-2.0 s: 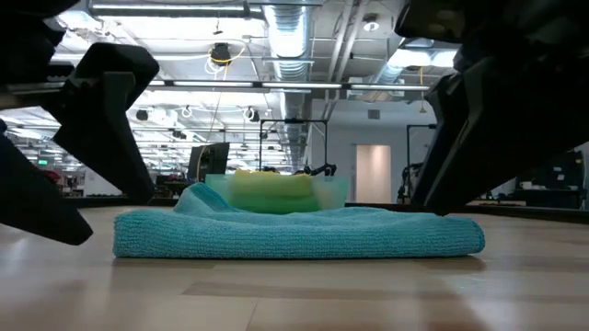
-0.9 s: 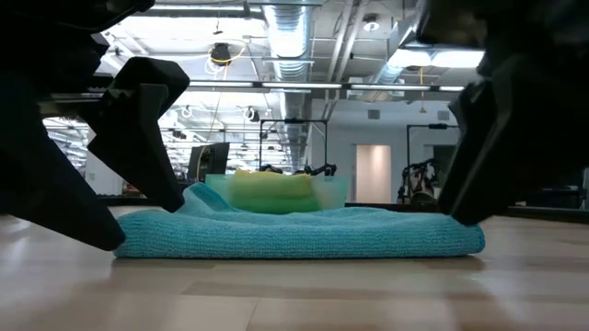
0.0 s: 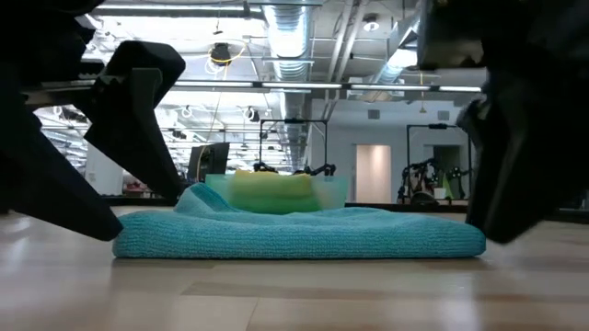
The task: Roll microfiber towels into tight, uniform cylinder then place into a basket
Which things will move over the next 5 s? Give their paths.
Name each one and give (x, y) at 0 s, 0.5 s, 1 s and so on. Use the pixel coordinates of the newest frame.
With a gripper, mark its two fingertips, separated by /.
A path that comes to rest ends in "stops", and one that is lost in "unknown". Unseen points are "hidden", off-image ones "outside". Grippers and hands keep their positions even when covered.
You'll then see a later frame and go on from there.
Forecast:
blue microfiber towel: (294, 230) (294, 230) (292, 230) (289, 230) (288, 230) (288, 233) (253, 235) (246, 235) (232, 234) (230, 228) (226, 222)
robot's left gripper: (180, 191)/(122, 228) (184, 193)/(126, 228) (186, 215)/(133, 246) (193, 221)/(158, 249) (176, 244)/(146, 268) (145, 267)/(139, 271) (113, 236)/(111, 236) (118, 239)/(114, 240) (114, 243)/(111, 244) (71, 211)/(68, 211) (76, 225)/(75, 224)
robot's right gripper: (498, 235)/(474, 225) (443, 197)/(428, 194) (448, 241)/(436, 233) (434, 235)/(426, 231) (437, 234)/(427, 232) (381, 105)/(366, 125) (399, 156)/(373, 151) (406, 253)/(381, 233) (383, 296)/(374, 282) (396, 255)/(395, 255) (332, 207)/(333, 209)

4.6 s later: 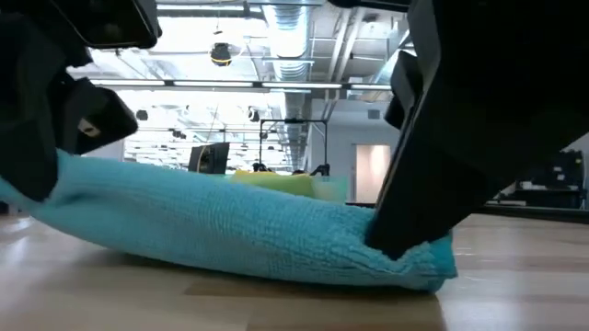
blue microfiber towel: (231, 226) (225, 222) (223, 232) (213, 233) (206, 225) (200, 219) (200, 220) (199, 225) (207, 227) (202, 226) (197, 224)
robot's left gripper: (56, 199)/(52, 198) (90, 225)/(90, 225) (107, 225)/(108, 224) (97, 225)/(99, 224) (87, 229)/(88, 228) (89, 228)/(91, 228) (90, 228)/(91, 227) (92, 228)/(94, 227) (107, 229)/(110, 227) (104, 233)/(110, 226) (108, 230)/(101, 224)
robot's right gripper: (392, 243)/(390, 243) (329, 208)/(330, 209) (325, 239)/(326, 240) (336, 246)/(339, 248) (311, 189)/(314, 198) (196, 137)/(201, 139) (210, 169)/(214, 171) (240, 209)/(245, 206) (268, 229)/(272, 225) stops

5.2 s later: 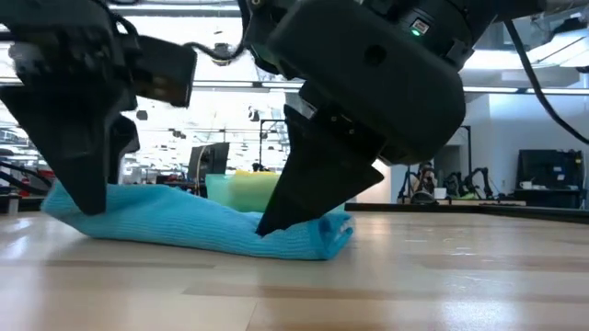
blue microfiber towel: (195, 223) (178, 219) (178, 219) (178, 219) (180, 221) (192, 229) (191, 231) (191, 226) stops
robot's left gripper: (109, 220)/(97, 213) (80, 181)/(53, 175) (69, 82)/outside (34, 71)/outside (90, 180)/(46, 184) (108, 229)/(90, 239) (92, 238)/(69, 245) (95, 237)/(71, 243) stops
robot's right gripper: (265, 245)/(269, 241) (261, 273)/(266, 267) (260, 273)/(265, 267) (258, 271)/(263, 266) (260, 272)/(265, 267) (261, 274)/(266, 268) (273, 223)/(276, 221) (268, 166)/(275, 174) (274, 88)/(261, 102) (264, 191)/(261, 179) (295, 241)/(293, 227)

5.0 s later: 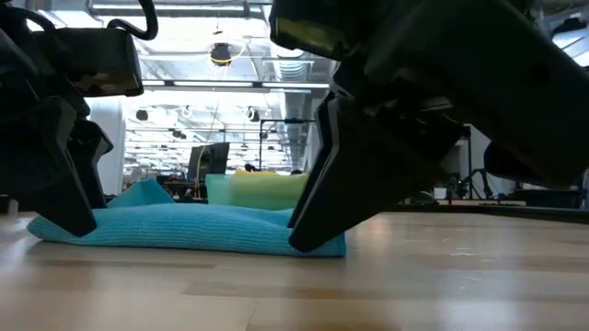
blue microfiber towel: (188, 227) (188, 227) (188, 227) (189, 225) (190, 225) (190, 226) (190, 224) (190, 224) (188, 226) (176, 223) (161, 221)
robot's left gripper: (95, 238)/(74, 241) (94, 238)/(74, 242) (95, 238)/(73, 242) (94, 238)/(73, 242) (95, 238)/(73, 242) (95, 238)/(74, 242) (95, 238)/(74, 242) (95, 238)/(74, 242) (98, 236)/(74, 242) (77, 224)/(30, 231) (54, 130)/outside
robot's right gripper: (295, 241)/(293, 227) (295, 252)/(294, 240) (267, 141)/(267, 144) (261, 168)/(263, 169) (294, 185)/(285, 180) (314, 226)/(303, 212) (261, 132)/(263, 142) (294, 189)/(285, 187) (318, 239)/(310, 227) (315, 247)/(315, 241) (310, 246)/(310, 243)

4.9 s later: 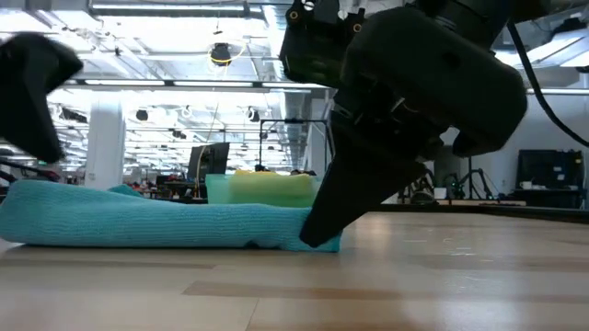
blue microfiber towel: (161, 221) (161, 221) (166, 223) (173, 228) (180, 232) (188, 231) (196, 226) (203, 221) (200, 207) (188, 198) (181, 196)
robot's left gripper: (51, 161)/outside (60, 160)/outside (84, 222)/(39, 253) (108, 228)/(78, 254) (78, 257)/(76, 259) outside (53, 219)/(52, 218) (57, 193)/(57, 193) (112, 197)/(113, 196) (62, 228)/(63, 228) (66, 230)/(66, 230)
robot's right gripper: (311, 246)/(311, 243) (311, 246)/(311, 244) (314, 248)/(314, 246) (313, 250)/(312, 248) (319, 253)/(318, 252) (316, 185)/(314, 188) (314, 180)/(314, 185) (369, 225)/(369, 229) (335, 214)/(338, 220) (319, 192)/(320, 206) (180, 71)/(185, 72)

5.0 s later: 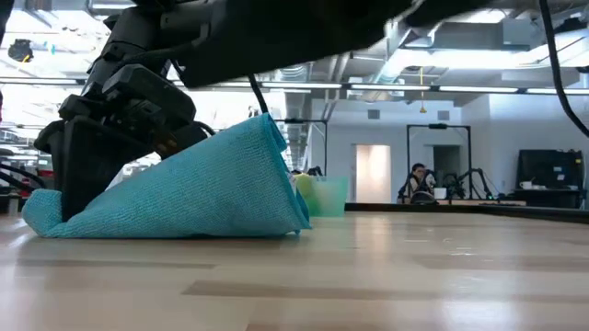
blue microfiber towel: (181, 196) (175, 211) (168, 215) (165, 218) (169, 218) (177, 219) (178, 219) (176, 222) (168, 227) (139, 235) (139, 235)
robot's left gripper: (66, 230)/(66, 230) (65, 231)/(66, 231) (66, 231)/(66, 231) (67, 233)/(69, 232) (64, 237)/(55, 233) (98, 180)/(84, 176) (117, 155)/(78, 164) (119, 219)/(83, 244) (70, 247)/(58, 254) outside outside
robot's right gripper: (180, 71)/(185, 72) (230, 165)/(235, 164) (240, 195)/(245, 193) (243, 239)/(248, 236) (253, 247)/(257, 243) (255, 250)/(259, 245) (255, 250)/(260, 246) (255, 250)/(260, 246) (255, 253)/(259, 249) (236, 256)/(243, 250) (164, 135)/(187, 151)

